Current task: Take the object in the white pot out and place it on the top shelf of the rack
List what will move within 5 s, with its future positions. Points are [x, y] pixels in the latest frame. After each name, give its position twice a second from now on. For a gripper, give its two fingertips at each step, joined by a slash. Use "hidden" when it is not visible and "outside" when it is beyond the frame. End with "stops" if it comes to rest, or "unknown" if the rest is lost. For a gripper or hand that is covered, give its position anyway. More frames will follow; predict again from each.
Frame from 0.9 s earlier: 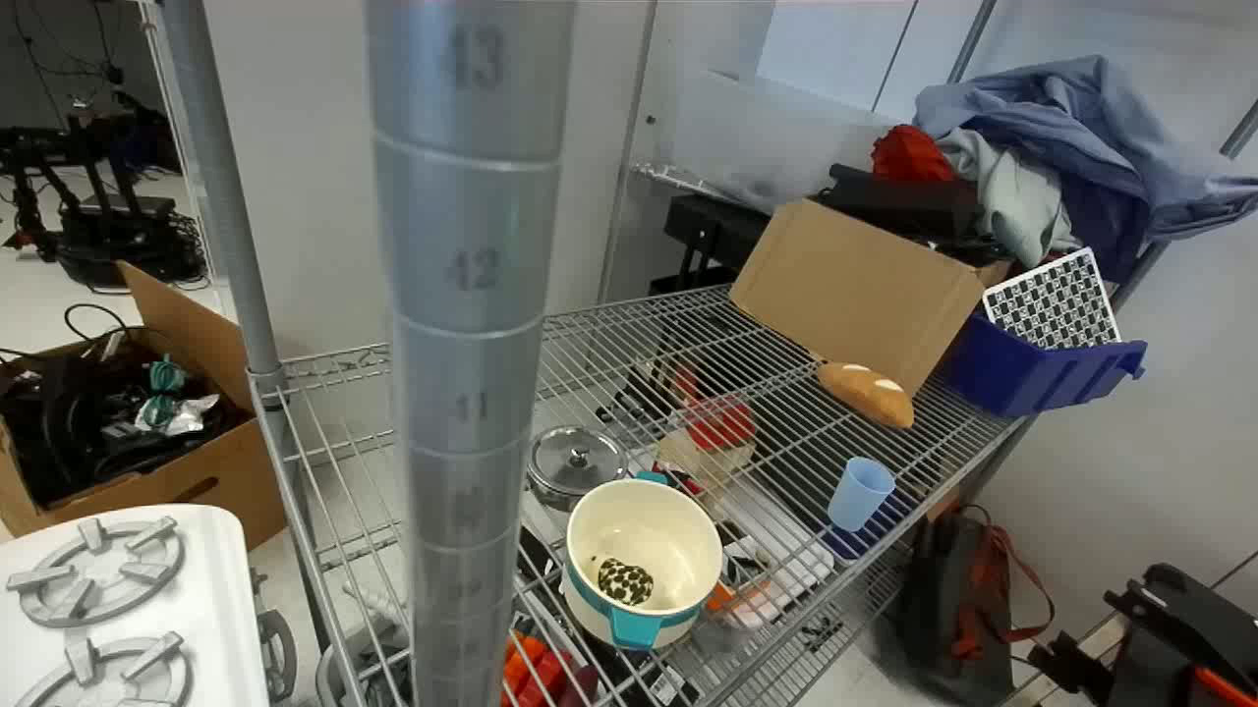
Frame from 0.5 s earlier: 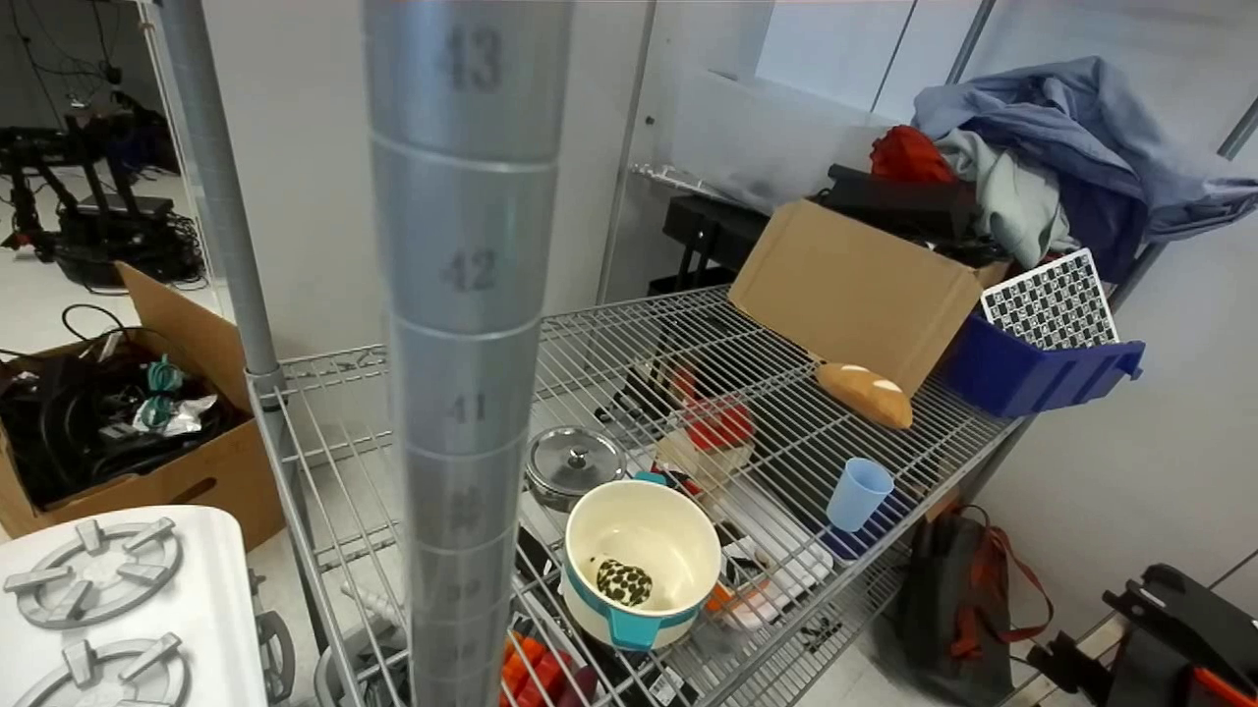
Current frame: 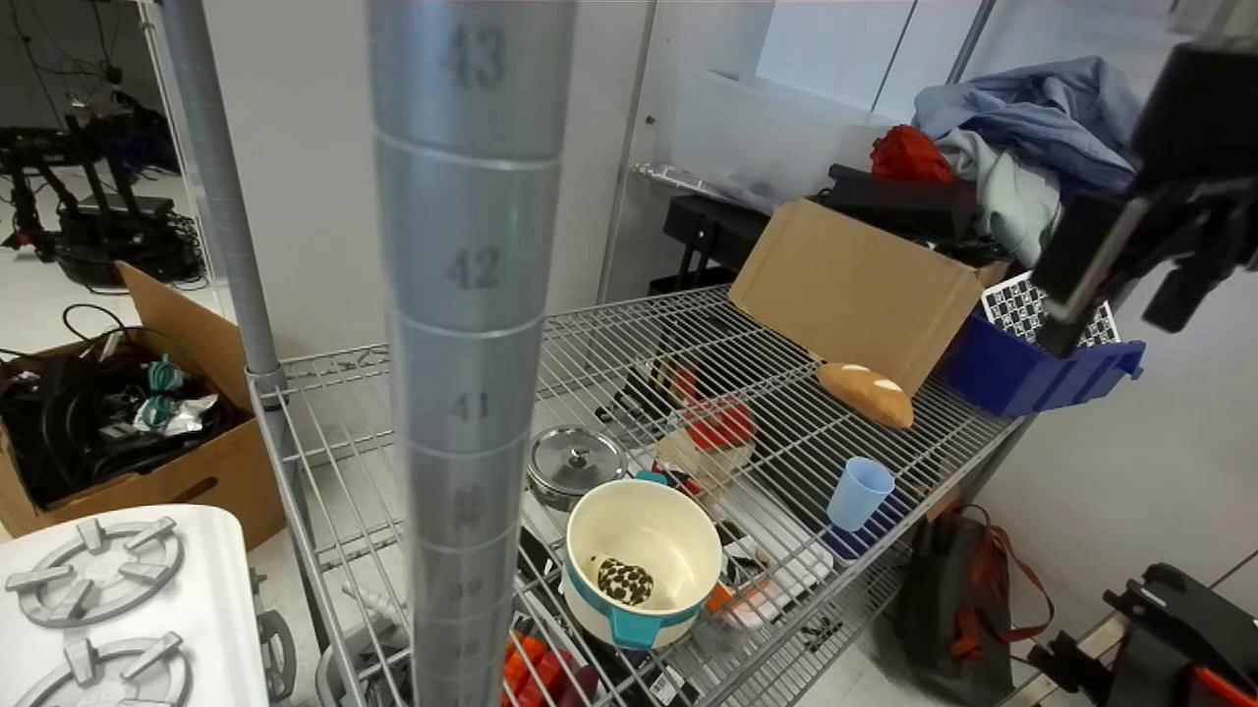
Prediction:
spotted plush toy: [625, 581] [625, 581] [625, 581] [625, 581] [625, 581] [625, 581] [625, 581] [640, 598] [629, 606] [637, 570] [647, 499]
white pot with teal handles: [641, 562] [641, 562] [641, 562] [641, 562] [641, 562] [641, 562] [641, 562] [652, 576] [666, 588] [675, 576] [678, 571]
gripper: [1158, 320]/[1058, 345] [880, 440]/[776, 442] [715, 491]/[605, 476] [698, 508]/[590, 487] [678, 543]/[563, 528] [682, 532]/[568, 524] [676, 536]/[601, 533] [697, 590]/[615, 593] [656, 591]/[636, 592] [651, 568]/[642, 568] [648, 493]/[639, 493]

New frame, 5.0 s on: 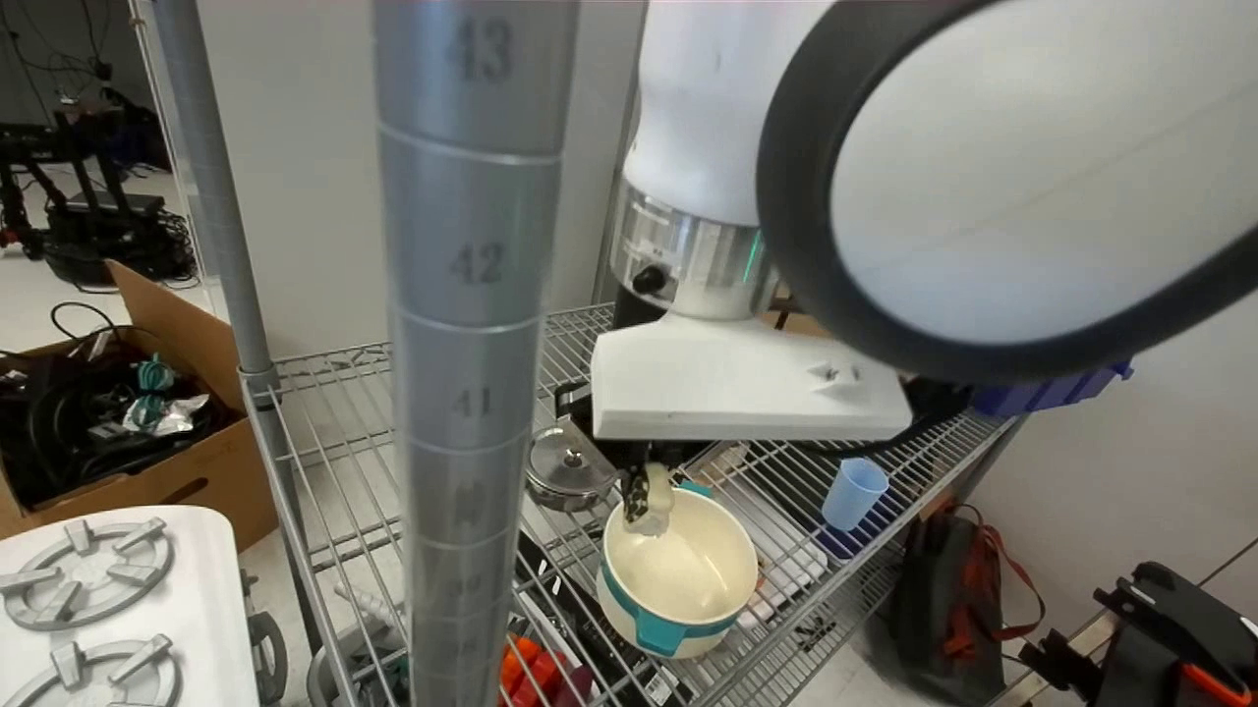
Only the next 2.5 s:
spotted plush toy: [647, 499] [848, 375] [890, 405] [861, 421] [840, 418] [821, 418]
gripper: [648, 493]/[639, 493] [838, 374]/[829, 375] [890, 403]/[884, 403] [862, 428]/[857, 427] [852, 418]/[836, 415] [862, 409]/[807, 401]

